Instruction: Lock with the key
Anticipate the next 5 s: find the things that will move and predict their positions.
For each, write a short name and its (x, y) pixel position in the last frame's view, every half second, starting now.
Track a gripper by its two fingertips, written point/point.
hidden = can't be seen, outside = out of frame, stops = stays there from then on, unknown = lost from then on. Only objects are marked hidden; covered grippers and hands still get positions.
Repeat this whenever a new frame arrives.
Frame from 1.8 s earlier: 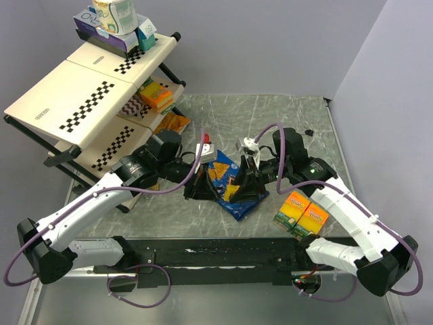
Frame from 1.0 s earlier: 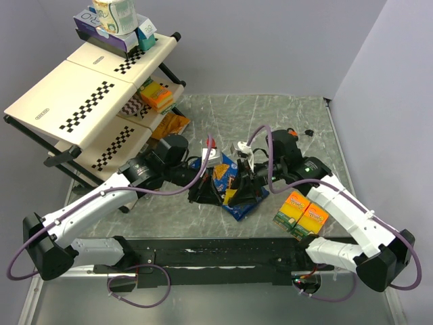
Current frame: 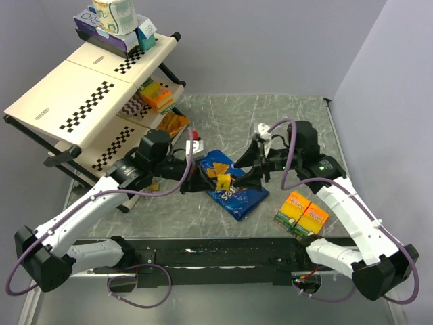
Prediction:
yellow padlock: (223, 182) (219, 183) (220, 180) (219, 178) (219, 174) (217, 168) (214, 159) (214, 154) (214, 154) (214, 154) (211, 151)
small silver keys on ring: (236, 186) (233, 187) (234, 184) (232, 183) (231, 181) (231, 174) (229, 158) (229, 151) (229, 151) (229, 151) (236, 144)
robot's left gripper: (216, 188)/(216, 188) (211, 188)/(211, 188) (213, 186)/(213, 186) (213, 184)/(213, 184) (212, 181)/(212, 182) (211, 176)/(211, 176) (210, 164)/(210, 165) (211, 165)/(211, 165) (211, 164)/(211, 164) (211, 164)/(211, 164) (207, 158)/(207, 158)
robot's right gripper: (233, 184)/(233, 166) (240, 188)/(241, 167) (230, 190)/(230, 177) (233, 185)/(233, 179) (231, 184)/(231, 181) (233, 177)/(233, 172) (236, 157)/(237, 153) (233, 151)/(234, 148) (228, 151)/(228, 149) (226, 148)/(226, 148) (236, 140)/(236, 140)

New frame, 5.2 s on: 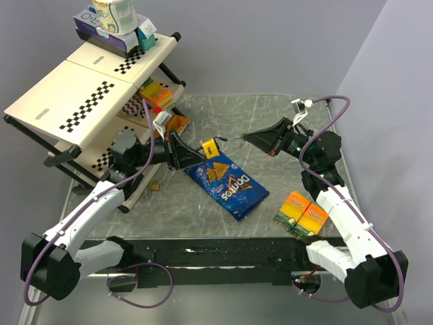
yellow padlock: (210, 149) (209, 160) (208, 166) (208, 167) (207, 168) (207, 174) (208, 182) (211, 190) stops
small silver keys on ring: (240, 141) (255, 130) (267, 137) (267, 137) (267, 138) (267, 138) hidden hidden hidden hidden (267, 138)
robot's left gripper: (206, 158)/(207, 159) (204, 171)/(204, 171) (203, 173)/(203, 173) (202, 174)/(202, 175) (202, 175)/(202, 175) (200, 181)/(200, 181) (206, 194)/(206, 195) stops
robot's right gripper: (245, 134)/(245, 134) (260, 127)/(260, 127) (269, 136)/(269, 136) (269, 133)/(269, 133) (269, 132)/(275, 132) (259, 126)/(270, 122) (234, 176)/(234, 164) (234, 190)/(232, 181) (230, 194)/(229, 189) (226, 195)/(225, 191) (224, 195)/(224, 193)

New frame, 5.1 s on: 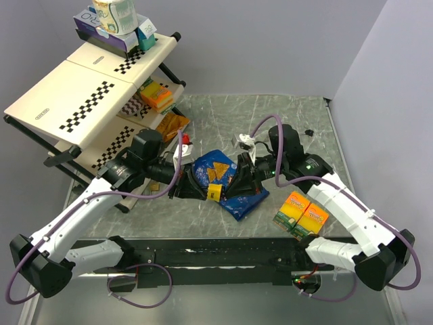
robot's left gripper: (207, 197)/(207, 197) (207, 199)/(207, 199) (206, 197)/(206, 198) (206, 197)/(206, 197) (208, 209)/(208, 209) (206, 198)/(206, 199) (207, 197)/(207, 197) (209, 194)/(209, 194) stops
robot's right gripper: (224, 196)/(223, 194) (223, 196)/(222, 195) (221, 194)/(221, 193) (221, 193)/(220, 192) (221, 207)/(221, 206) (226, 201)/(225, 197) (233, 200)/(230, 189) (229, 194)/(228, 186) (227, 191)/(226, 186) (228, 195)/(228, 187) (230, 195)/(229, 184)

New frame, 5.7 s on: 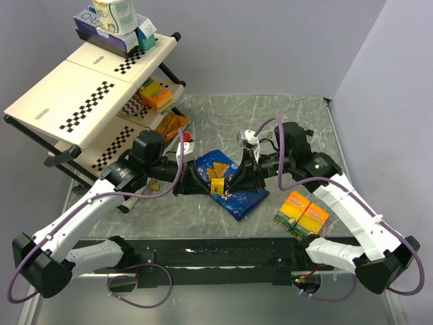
yellow padlock: (216, 186) (216, 188) (216, 189) (217, 192) (218, 195) (217, 193) (214, 188) (214, 189) (216, 186) stops
robot's left gripper: (210, 191)/(210, 191) (212, 191)/(212, 192) (211, 195)/(211, 195) (212, 199)/(212, 199) (213, 201)/(213, 201) (212, 202)/(212, 202) (208, 194)/(208, 194) (208, 194)/(208, 195) (211, 190)/(211, 191) stops
robot's right gripper: (228, 190)/(228, 185) (227, 189)/(226, 184) (226, 192)/(226, 187) (226, 195)/(225, 190) (225, 198)/(225, 193) (224, 198)/(224, 194) (229, 191)/(228, 183) (237, 187)/(237, 179) (229, 186)/(229, 184) stops

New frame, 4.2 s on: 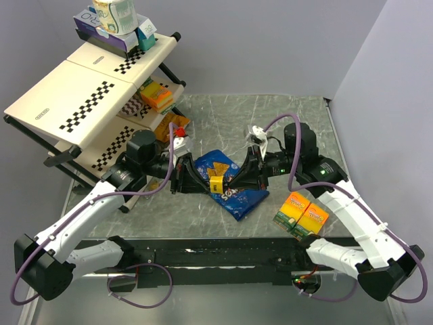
yellow padlock: (216, 185) (215, 185) (217, 184) (217, 185) (218, 188) (218, 192) (218, 202) (216, 202) (215, 196) stops
robot's left gripper: (211, 190)/(211, 191) (210, 192)/(210, 192) (211, 189)/(211, 189) (211, 190)/(211, 191) (212, 195)/(212, 195) (212, 200)/(212, 200) (213, 206)/(212, 207) (210, 210)/(210, 211) (209, 201)/(209, 201) stops
robot's right gripper: (228, 186)/(228, 184) (227, 187)/(227, 185) (228, 185)/(228, 183) (228, 189)/(229, 186) (228, 191)/(228, 188) (227, 195)/(227, 192) (227, 203)/(226, 200) (226, 207)/(226, 204) (228, 192)/(228, 188) (231, 195)/(231, 188) (225, 196)/(225, 193)

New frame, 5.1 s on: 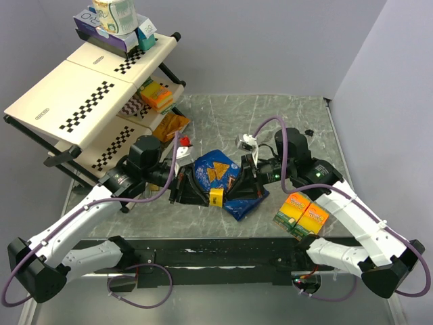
yellow padlock: (216, 197) (217, 191) (219, 183) hidden hidden (233, 161) hidden hidden hidden (245, 139) (245, 139)
robot's left gripper: (210, 203)/(210, 204) (211, 193)/(211, 193) (214, 188)/(214, 188) (215, 186)/(215, 186) (214, 186)/(214, 186) (200, 164)/(210, 177) (195, 155)/(206, 171) (192, 160)/(204, 175) (191, 161)/(202, 176) (189, 166)/(200, 181) (180, 167)/(184, 191)
robot's right gripper: (224, 197)/(224, 195) (235, 190)/(240, 167) (225, 200)/(224, 170) (217, 190)/(217, 168) (218, 187)/(218, 170) (234, 165)/(240, 152) (241, 143)/(251, 138) (240, 143)/(250, 141) (240, 140)/(251, 140) (237, 139)/(254, 139) (236, 121)/(256, 118)

